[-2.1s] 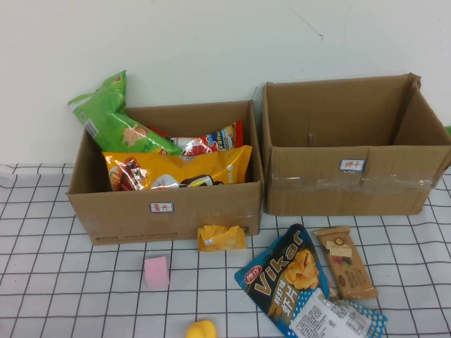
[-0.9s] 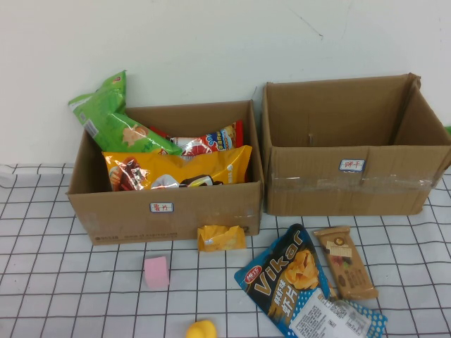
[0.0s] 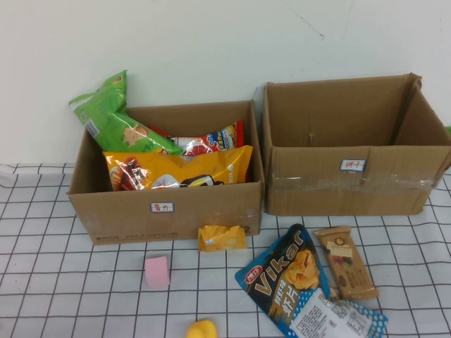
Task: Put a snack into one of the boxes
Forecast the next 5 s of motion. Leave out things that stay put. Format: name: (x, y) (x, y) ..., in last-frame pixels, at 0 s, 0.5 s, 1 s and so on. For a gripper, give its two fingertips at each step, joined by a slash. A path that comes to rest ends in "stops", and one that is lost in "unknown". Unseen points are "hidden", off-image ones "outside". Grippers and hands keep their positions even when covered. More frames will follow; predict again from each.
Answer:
blue Vikar chip bag: (304, 290) (304, 290) (304, 290) (303, 291) (302, 292) (314, 241) (307, 179) (227, 69) (185, 61) (175, 94) (175, 94)
robot's right gripper: outside outside (410, 299)/(410, 299) (321, 308)/(341, 282) (298, 318)/(319, 293) (310, 296)/(317, 288) (304, 179)/(312, 169) (228, 82)/(238, 75) (181, 76)/(190, 71) (173, 107)/(197, 92) (224, 149)/(225, 148)

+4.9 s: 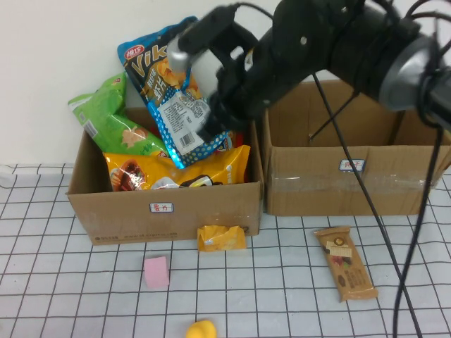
small yellow snack packet: (221, 238) (221, 238) (221, 238) (222, 239) (227, 242) (224, 240) (221, 237) (338, 87) hidden hidden (331, 154)
robot's right gripper: (214, 124)/(218, 120) (230, 229)/(230, 228) (208, 266)/(212, 229) (219, 261)/(223, 229) (227, 252)/(232, 221) (230, 243)/(232, 232) (233, 237)/(238, 224) (348, 89)/(359, 79) (366, 112)/(399, 92) (349, 205)/(378, 196) (341, 270)/(372, 265)

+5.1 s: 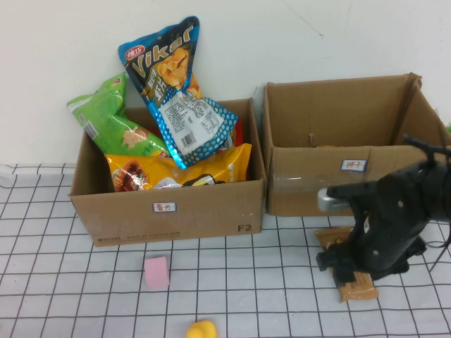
robot's right gripper: (339, 278)/(370, 273) (330, 269)/(361, 263) (337, 280)/(369, 271) (337, 282)/(365, 276) (338, 266)/(365, 251) (332, 110)/(364, 98) (340, 115)/(374, 109) (440, 36)/(440, 36) outside outside outside

